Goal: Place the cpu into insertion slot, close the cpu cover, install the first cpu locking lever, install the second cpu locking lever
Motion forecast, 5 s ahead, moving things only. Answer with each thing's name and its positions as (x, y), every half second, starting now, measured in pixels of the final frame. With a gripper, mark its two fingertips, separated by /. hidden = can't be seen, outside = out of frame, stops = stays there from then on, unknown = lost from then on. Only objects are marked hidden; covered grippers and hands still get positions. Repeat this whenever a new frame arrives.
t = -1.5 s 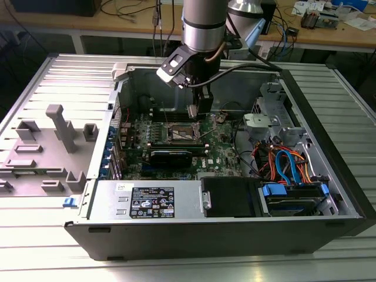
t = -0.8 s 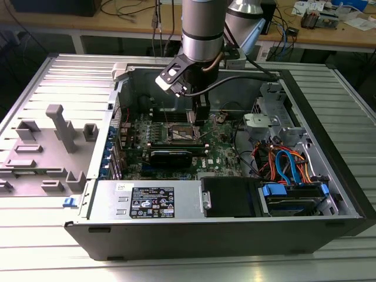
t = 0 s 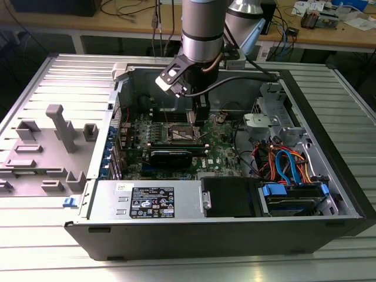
square metal CPU: (196, 117) (196, 118) (196, 120) (196, 121) (196, 121) (195, 122) (195, 122) (195, 122) (193, 121) (190, 121) (188, 122)
gripper: (199, 125)/(197, 113) (199, 126)/(197, 114) (198, 128)/(196, 116) (198, 130)/(196, 117) (198, 130)/(196, 118) (198, 130)/(196, 118) (198, 130)/(196, 118) (198, 130)/(196, 118) (195, 130)/(193, 118) (193, 130)/(191, 118) (189, 130)/(188, 118)

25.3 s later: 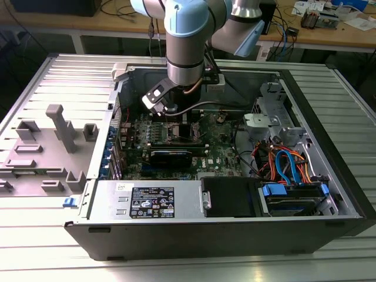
gripper: (184, 140)/(184, 126) (184, 140)/(184, 126) (184, 141)/(184, 125) (184, 138)/(184, 123) (185, 135)/(184, 122) (185, 132)/(185, 125) (184, 128)/(184, 128) stops

